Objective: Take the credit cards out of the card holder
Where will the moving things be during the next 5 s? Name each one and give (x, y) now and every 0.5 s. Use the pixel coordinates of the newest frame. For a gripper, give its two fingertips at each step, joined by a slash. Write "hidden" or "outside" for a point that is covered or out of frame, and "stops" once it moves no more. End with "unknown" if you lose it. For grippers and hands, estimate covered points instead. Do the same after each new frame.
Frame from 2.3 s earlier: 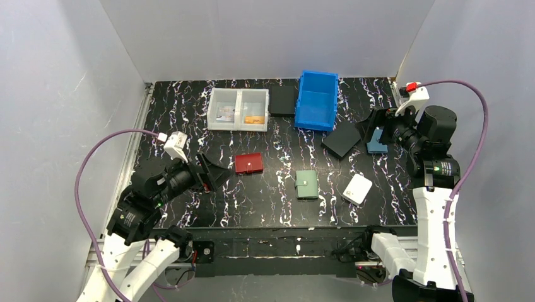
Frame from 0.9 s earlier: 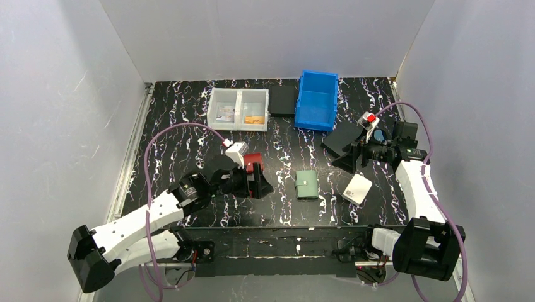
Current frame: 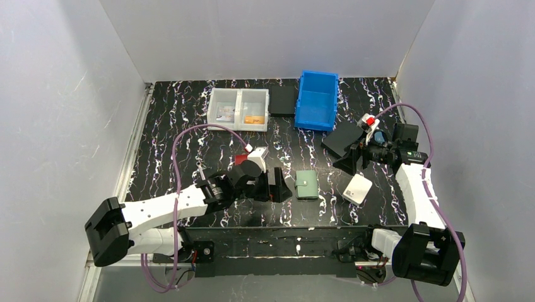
robot's left gripper: (270, 191)/(292, 193) (270, 192)/(293, 194) (270, 192)/(293, 194) (272, 191)/(296, 192) (280, 190)/(304, 191) (286, 186)/(305, 187) (293, 183)/(308, 184) (292, 181)/(306, 182) (294, 182)/(308, 182) (296, 182)/(305, 182) (293, 187)/(301, 187)

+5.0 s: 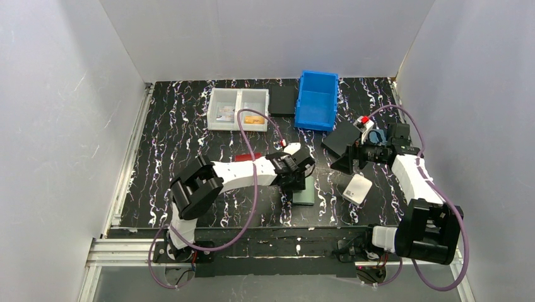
robot's left gripper: (293, 187)/(301, 187) (296, 182)/(304, 182) (301, 180)/(303, 180) (295, 183)/(302, 183) (293, 196)/(299, 196) (298, 197)/(301, 197) (298, 197)/(299, 197) (297, 196)/(298, 196) (281, 192)/(293, 191) (299, 184)/(309, 183) (297, 183)/(308, 182)
robot's right gripper: (330, 165)/(341, 156) (319, 172)/(327, 165) (314, 175)/(325, 171) (313, 175)/(324, 173) (309, 175)/(318, 174) (306, 175)/(314, 175) (305, 175)/(314, 175) (310, 176)/(311, 176) (314, 170)/(314, 170) stops

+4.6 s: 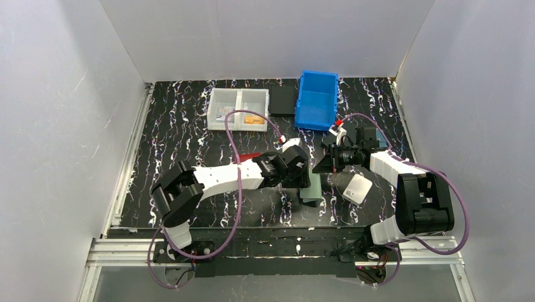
robot's left gripper: (298, 183)/(308, 183) (297, 183)/(308, 182) (298, 183)/(310, 182) (300, 182)/(306, 181) (297, 185)/(298, 185) (275, 192)/(285, 191) (278, 192)/(295, 194) (285, 191)/(298, 195) (296, 196)/(303, 200) (302, 197)/(308, 201) (303, 200)/(303, 201)

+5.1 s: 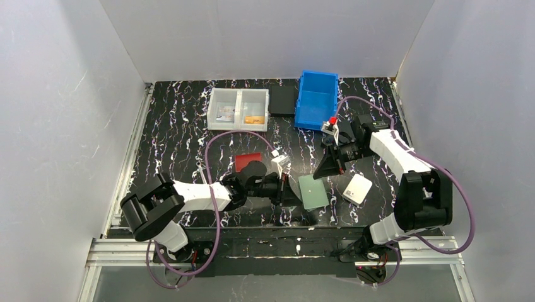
green card holder: (313, 192) (298, 193) (293, 193) (294, 192) (287, 198) stops
robot's left gripper: (301, 202)/(301, 203) (290, 202)/(291, 202) (295, 196)/(296, 196) (289, 204)/(290, 204) (274, 214)/(276, 213) (263, 209)/(266, 207) (246, 201)/(257, 198) (235, 196)/(253, 192) (251, 201)/(260, 197) (270, 188)/(276, 186) (276, 198)/(282, 196)
robot's right gripper: (313, 175)/(313, 175) (310, 181)/(315, 174) (312, 182)/(317, 169) (305, 205)/(303, 184) (299, 208)/(297, 191) (297, 195)/(299, 182) (297, 187)/(297, 187) (277, 204)/(278, 203) (278, 194)/(279, 191) (289, 188)/(291, 185) (293, 189)/(296, 186)

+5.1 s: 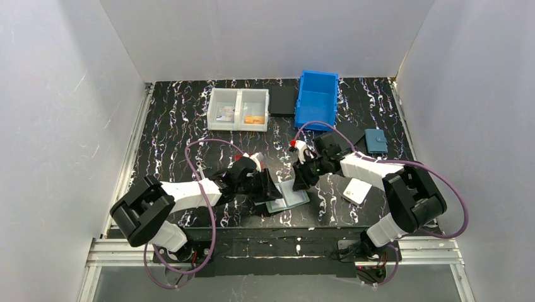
green card holder: (286, 196) (286, 197) (284, 198) (279, 200) (280, 201) (283, 200) (282, 200) (282, 201) (281, 199) (276, 201) (272, 206)
gold credit card: hidden hidden hidden hidden hidden (294, 199) (294, 199) (294, 198) (292, 196) (286, 195) (279, 197)
robot's left gripper: (276, 198)/(282, 196) (275, 200)/(281, 198) (275, 201)/(281, 199) (276, 201)/(284, 199) (279, 201)/(282, 200) (280, 201)/(281, 201) (280, 201)/(281, 201) (280, 202)/(281, 201) (273, 203)/(274, 202) (259, 201)/(265, 197) (256, 205)/(262, 200)
robot's right gripper: (293, 189)/(295, 186) (292, 189)/(295, 185) (289, 192)/(292, 188) (283, 198)/(285, 195) (282, 194)/(284, 191) (291, 186)/(294, 183) (293, 189)/(296, 186) (292, 190)/(293, 190) (291, 189)/(291, 189) (279, 187)/(279, 187) (271, 194)/(271, 194)

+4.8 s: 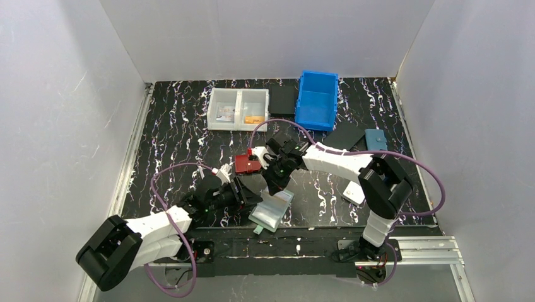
green card holder: (271, 209) (276, 198) (286, 189) (282, 193) (281, 197) (281, 198) (280, 198) (278, 201) (281, 196) (289, 187) (291, 185)
gold credit card: (277, 200) (283, 189) (293, 182) (290, 186) (288, 189) (288, 191) (287, 192) (283, 195) (286, 188) (294, 177) (296, 176)
robot's left gripper: (257, 203)/(262, 199) (256, 202)/(262, 196) (267, 183)/(274, 178) (271, 188)/(279, 183) (269, 193)/(277, 188) (268, 195)/(275, 190) (266, 197)/(274, 192) (262, 194)/(270, 189) (272, 185)/(278, 181) (287, 180)/(293, 175) (289, 181)/(295, 176)
robot's right gripper: (270, 194)/(270, 194) (278, 182)/(278, 182) (291, 174)/(291, 174) (284, 180)/(284, 180) (280, 185)/(281, 184) (279, 188)/(280, 187) (278, 192)/(279, 191) (277, 193)/(277, 193) (286, 181)/(286, 181) (296, 171)/(296, 171) (301, 170)/(301, 170)

